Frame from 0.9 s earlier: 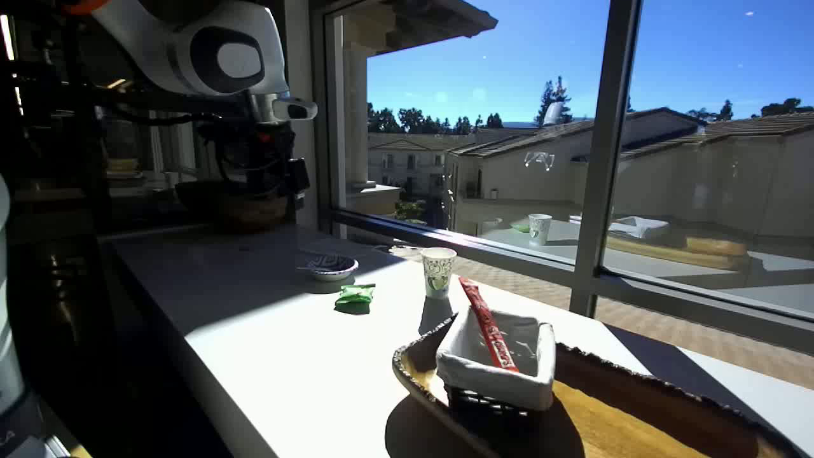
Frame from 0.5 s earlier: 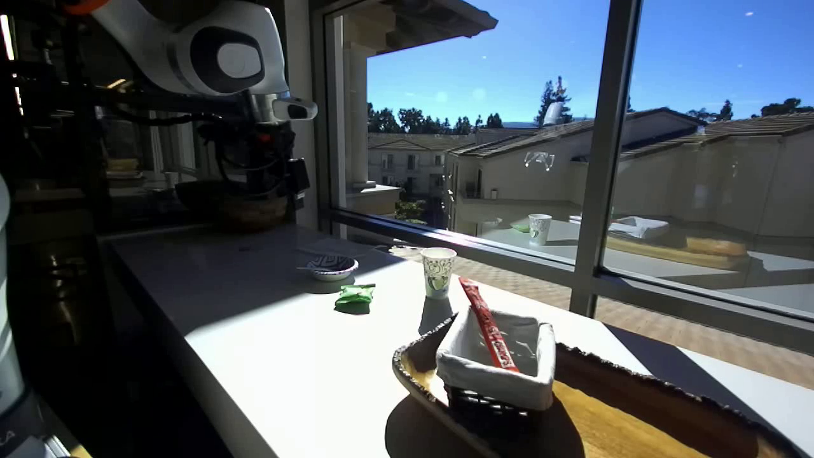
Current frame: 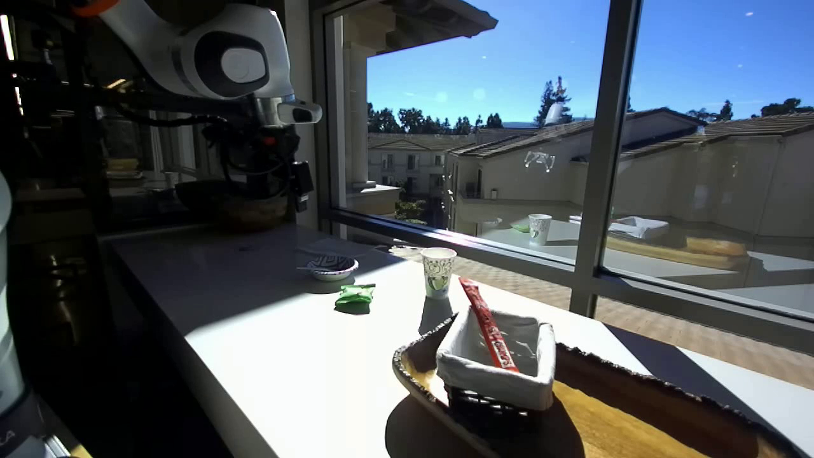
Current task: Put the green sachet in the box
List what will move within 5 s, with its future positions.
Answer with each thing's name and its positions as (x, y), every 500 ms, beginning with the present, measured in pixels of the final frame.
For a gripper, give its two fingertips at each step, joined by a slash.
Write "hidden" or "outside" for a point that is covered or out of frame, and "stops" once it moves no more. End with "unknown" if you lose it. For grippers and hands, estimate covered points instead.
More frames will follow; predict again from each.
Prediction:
green sachet: (355, 296) (355, 296) (355, 296) (355, 296) (355, 296) (355, 297) (355, 297) (355, 298) (356, 298) (357, 296) (374, 258)
gripper: (302, 210)/(277, 200) (318, 239)/(296, 218) (337, 264)/(320, 237) (349, 291)/(334, 262) (356, 306)/(342, 276) (357, 305)/(343, 275) (363, 307)/(350, 277) (363, 306)/(355, 288) (361, 307)/(356, 294) (362, 297)/(360, 295) (380, 259)/(378, 257)

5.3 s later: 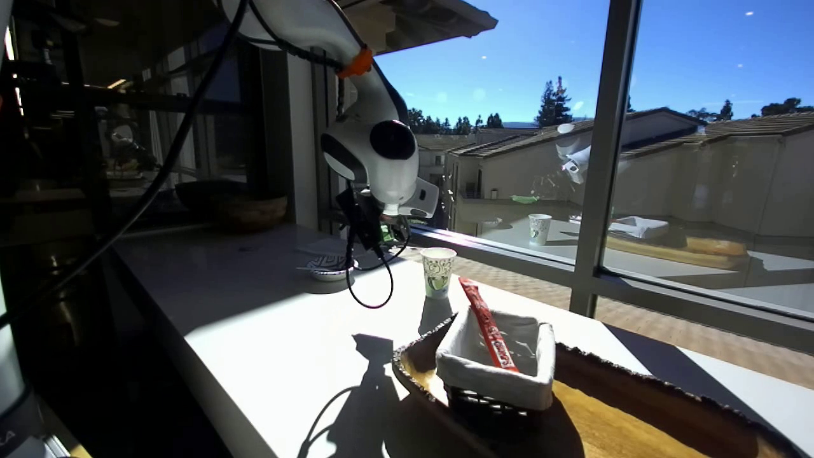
green sachet: (383, 238) (416, 219) (476, 225) (531, 235) (502, 275) (512, 280) (516, 294) (526, 331) (528, 346) (524, 347) (514, 346)
gripper: (392, 235)/(391, 233) (421, 218)/(419, 216) (471, 216)/(469, 214) (529, 232)/(527, 229) (497, 277)/(495, 276) (512, 274)/(510, 273) (512, 290)/(509, 289) (521, 325)/(518, 324) (541, 369)/(524, 360) (531, 331)/(499, 308) (459, 299)/(438, 274)

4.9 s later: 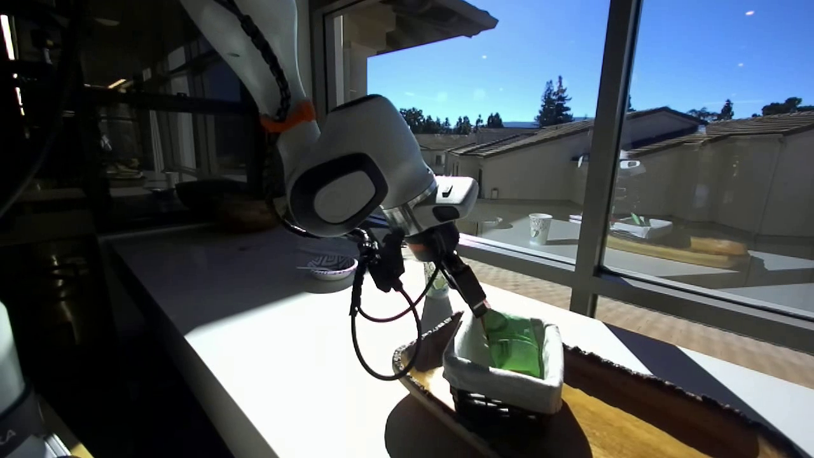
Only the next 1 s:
gripper: (478, 312)/(453, 287) (412, 249)/(397, 225) (372, 204)/(362, 183)

